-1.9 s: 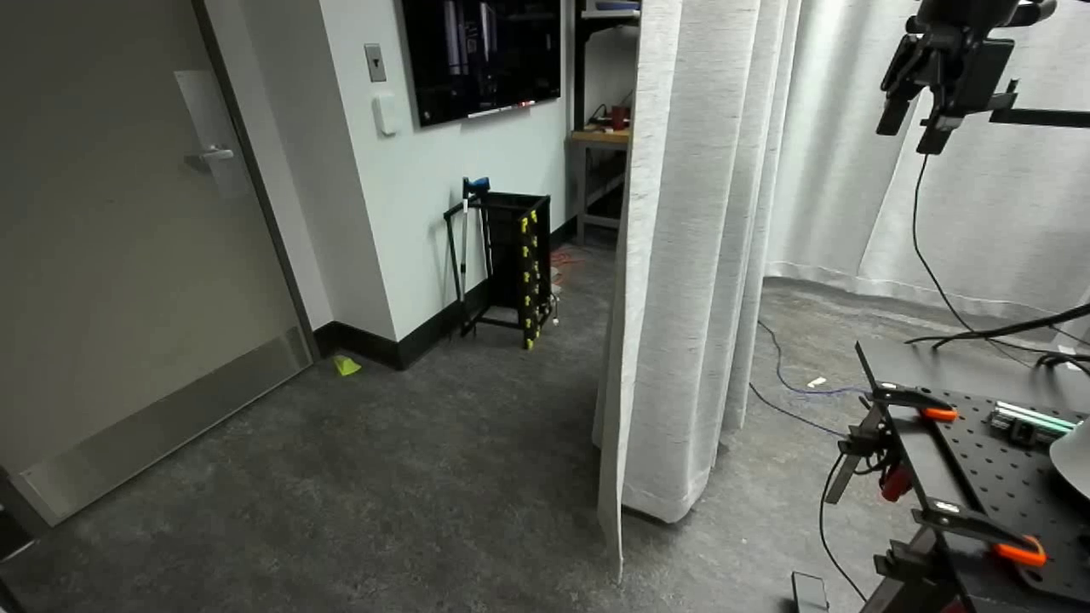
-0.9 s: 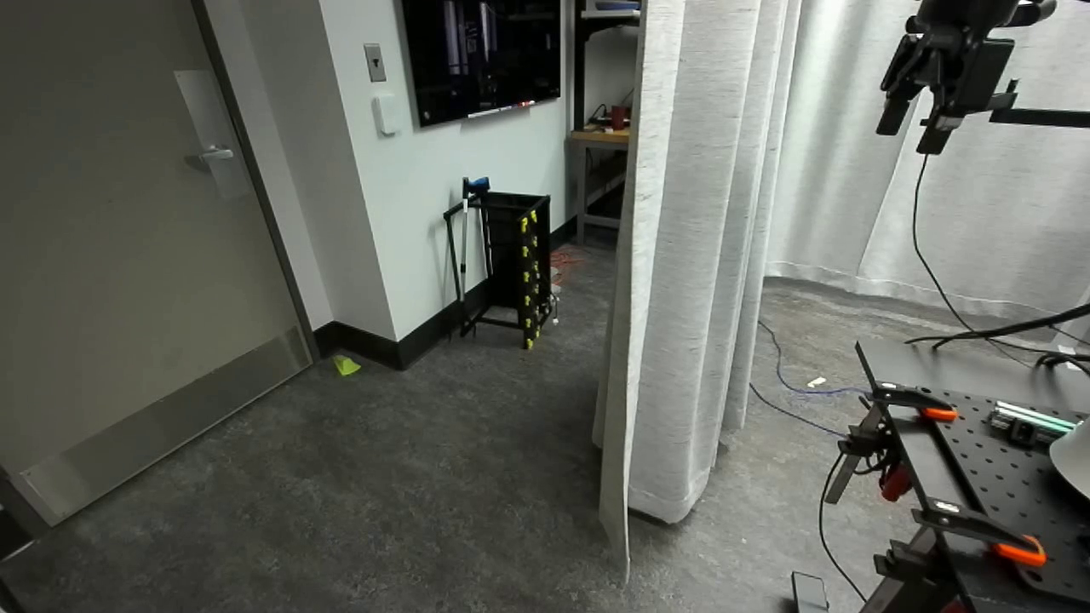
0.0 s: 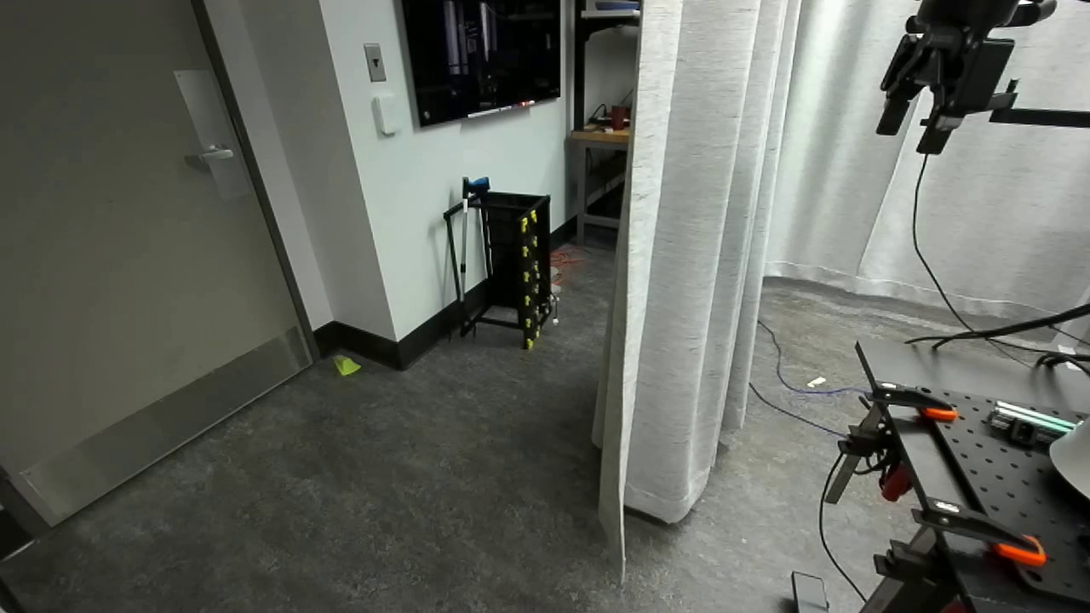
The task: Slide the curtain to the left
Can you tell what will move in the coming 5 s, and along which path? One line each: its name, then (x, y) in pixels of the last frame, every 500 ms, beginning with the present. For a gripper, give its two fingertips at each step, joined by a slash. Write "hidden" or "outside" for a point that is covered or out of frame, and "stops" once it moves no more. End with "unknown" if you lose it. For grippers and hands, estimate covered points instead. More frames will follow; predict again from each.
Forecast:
gripper: (887, 134)/(925, 154) (887, 134)/(925, 154) (886, 134)/(924, 154) (819, 88)/(848, 112) (697, 52)/(710, 78) (611, 53)/(583, 74) (597, 52)/(562, 74) (607, 54)/(563, 72) (636, 32)/(576, 38) (665, 16)/(597, 18) (682, 11)/(613, 10)

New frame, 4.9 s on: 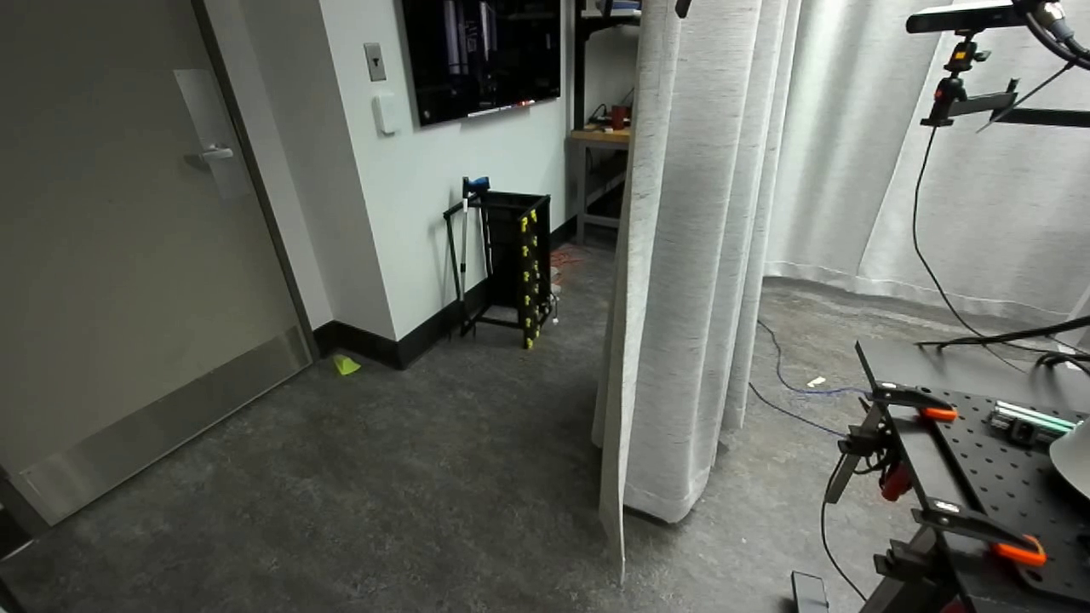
light gray curtain: (695, 238) (695, 238) (695, 240) (693, 243) (686, 243) (665, 250) (645, 263) (628, 269) (615, 266) (604, 267) (626, 265)
gripper: (677, 12)/(607, 12) (703, 5)/(636, 1) (718, 6)/(655, 4) (685, 17)/(657, 16) (618, 33)/(617, 33) (575, 19)/(573, 19) outside outside outside outside outside

